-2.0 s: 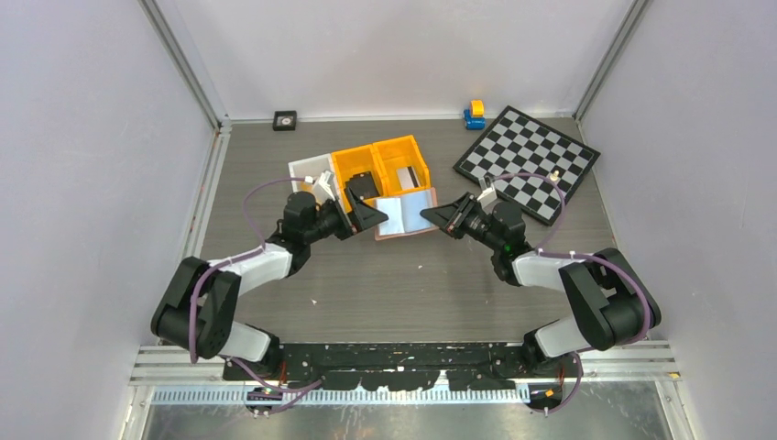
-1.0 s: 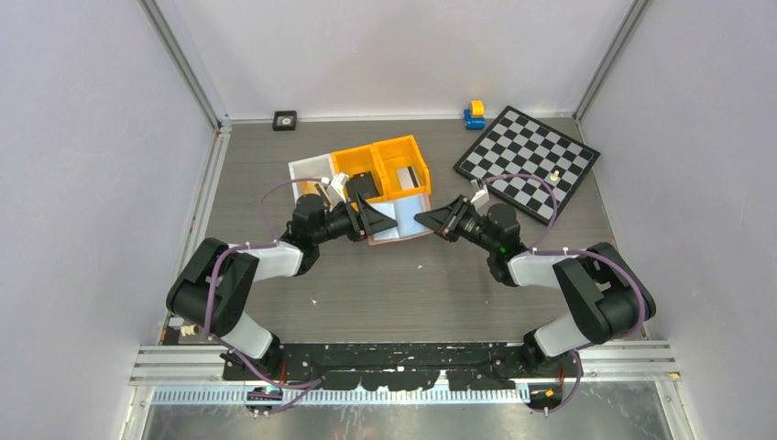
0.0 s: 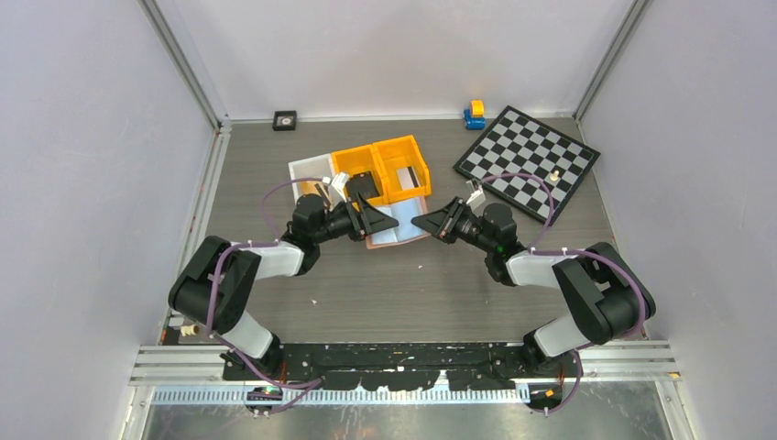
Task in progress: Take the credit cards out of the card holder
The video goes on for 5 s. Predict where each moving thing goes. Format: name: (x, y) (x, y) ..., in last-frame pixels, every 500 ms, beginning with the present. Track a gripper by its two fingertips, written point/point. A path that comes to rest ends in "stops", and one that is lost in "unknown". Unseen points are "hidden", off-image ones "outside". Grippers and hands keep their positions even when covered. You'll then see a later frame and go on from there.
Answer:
robot's left gripper: (389, 227)/(398, 221) (391, 226)/(397, 222) (391, 225)/(392, 225) (391, 226)/(391, 225) (388, 227)/(389, 226) (384, 232)/(392, 228) (382, 230)/(385, 228) (382, 229)/(385, 228) (375, 233)/(392, 225) (356, 220)/(377, 214) (355, 231)/(375, 223)
robot's right gripper: (413, 220)/(414, 221) (415, 217)/(416, 218) (415, 215)/(421, 219) (417, 218)/(418, 219) (410, 218)/(410, 218) (402, 226)/(403, 226) (404, 222)/(407, 223) (406, 228)/(407, 228) (407, 226)/(407, 226) (428, 220)/(429, 220) (429, 218)/(430, 219)

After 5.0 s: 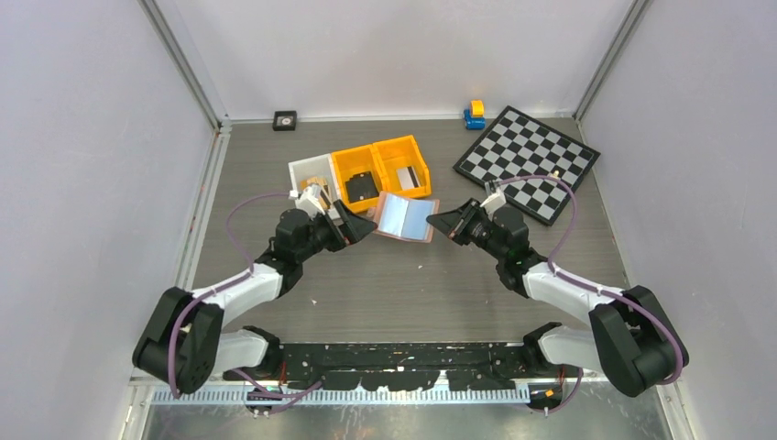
robot's left gripper: (356, 232)/(376, 224) (385, 230)/(402, 227) (392, 234)/(413, 233) (392, 236)/(413, 236) (394, 234)/(412, 233) (394, 234)/(408, 232) (395, 231)/(402, 230) (395, 229)/(400, 227) (366, 227)/(384, 220) (376, 235)/(397, 230) (386, 235)/(410, 237)
robot's right gripper: (429, 218)/(430, 219) (422, 220)/(423, 220) (415, 220)/(415, 220) stops

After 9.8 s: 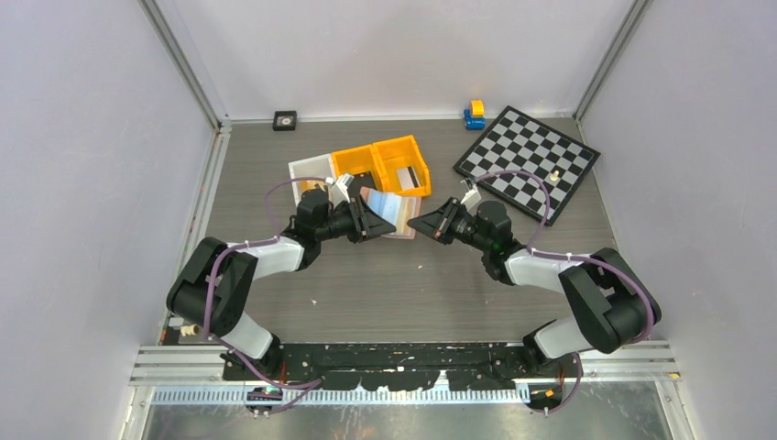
pink card holder: (390, 213) (390, 221) (391, 228) (392, 228) (393, 229) (390, 230) (389, 230) (395, 223) (393, 220) (391, 216) (387, 216)
robot's left gripper: (391, 230)/(395, 228) (368, 231)/(393, 228) (369, 229)/(400, 237) (353, 230)/(388, 237) (347, 228)/(381, 233) (371, 231)/(404, 243) (340, 227)/(370, 225) (347, 237)/(377, 233) (357, 227)/(379, 220) (349, 223)/(367, 214) (347, 214)/(362, 206)

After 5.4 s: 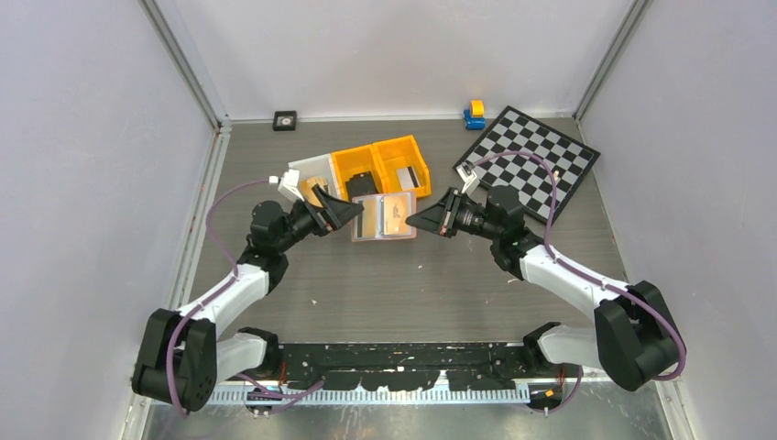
pink card holder: (384, 216) (382, 216) (382, 214) (382, 217) (380, 227) (370, 235) (357, 241) (362, 247) (374, 252) (387, 257) (399, 263)
robot's left gripper: (346, 212)/(361, 205) (349, 212)/(358, 204) (360, 205)/(360, 202) (357, 205)/(359, 203) (359, 206)/(359, 205) (364, 212)/(364, 211) (365, 217)/(365, 216) (375, 221)/(376, 221) (374, 222)/(375, 221) (349, 233)/(350, 232) (384, 239)/(386, 239)
robot's right gripper: (408, 221)/(408, 221) (407, 220)/(407, 220) (410, 217)/(410, 217) (411, 216)/(411, 216) (412, 215)/(414, 216) (409, 215)/(420, 222) (405, 221)/(417, 229) (408, 226)/(423, 236) (421, 218)/(437, 229) (419, 222)/(435, 232) (425, 216)/(441, 225)

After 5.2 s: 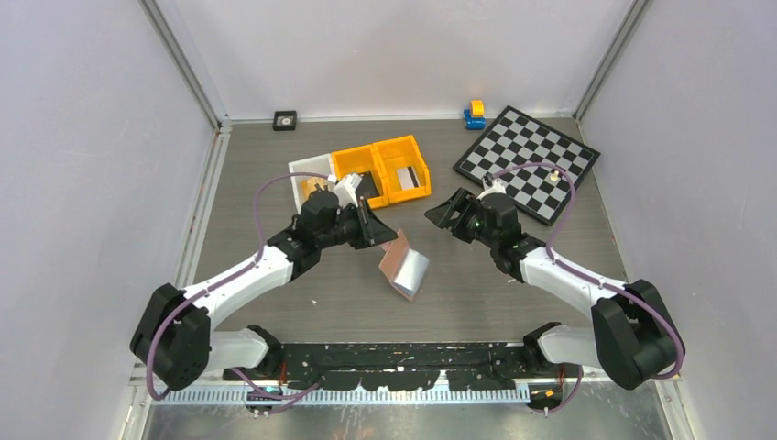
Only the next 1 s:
pink card holder: (404, 265) (384, 269) (379, 267)
robot's left gripper: (394, 234)/(396, 234) (374, 244)/(376, 244) (347, 253)/(371, 252)

